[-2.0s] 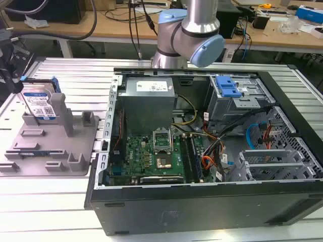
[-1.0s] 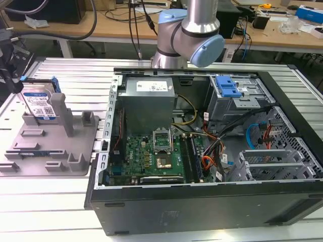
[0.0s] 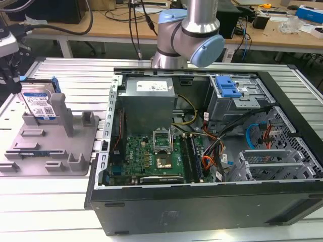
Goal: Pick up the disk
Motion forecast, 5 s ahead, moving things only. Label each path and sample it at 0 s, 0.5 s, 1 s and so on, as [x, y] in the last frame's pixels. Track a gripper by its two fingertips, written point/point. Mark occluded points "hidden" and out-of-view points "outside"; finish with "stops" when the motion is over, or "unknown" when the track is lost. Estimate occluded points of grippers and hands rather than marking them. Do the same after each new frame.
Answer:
gripper: [4, 89]/[3, 89] [3, 89]/[3, 89] [2, 89]/[2, 89] [2, 89]/[2, 89] [2, 89]/[1, 89] [1, 89]/[1, 89] [1, 90]/[0, 90] [0, 90]/[0, 90] [3, 88]/outside [5, 85]/outside [5, 85]/outside

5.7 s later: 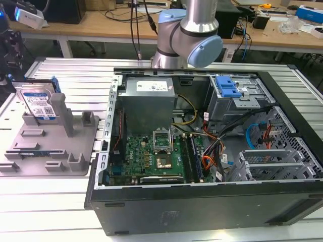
gripper: [7, 80]/outside [10, 72]/outside [10, 66]/outside [8, 66]/outside [8, 67]/outside [8, 68]/[0, 78] [10, 69]/[2, 78] [9, 70]/[1, 79] [10, 71]/[3, 80] [11, 73]/[4, 82] [12, 74]/[4, 83]

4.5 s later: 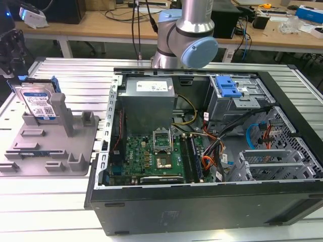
gripper: [11, 73]/[4, 82] [12, 74]/[4, 83] [13, 75]/[5, 85] [14, 76]/[6, 85] [14, 77]/[7, 87] [15, 78]/[7, 88] [15, 80]/[8, 89] [16, 81]/[9, 90] [17, 82]/[10, 91] stops

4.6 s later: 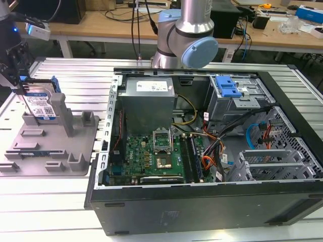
hard disk in blue caddy: [39, 100] [39, 99] [39, 99] [39, 99] [39, 98] [35, 89] [31, 80] [28, 72] [20, 56] [13, 42] [9, 31]
gripper: [17, 83]/[10, 92] [17, 83]/[11, 93] [17, 84]/[12, 92] [17, 85]/[12, 92] [16, 84]/[11, 91] [12, 77]/[7, 84] [2, 61]/outside outside outside outside outside

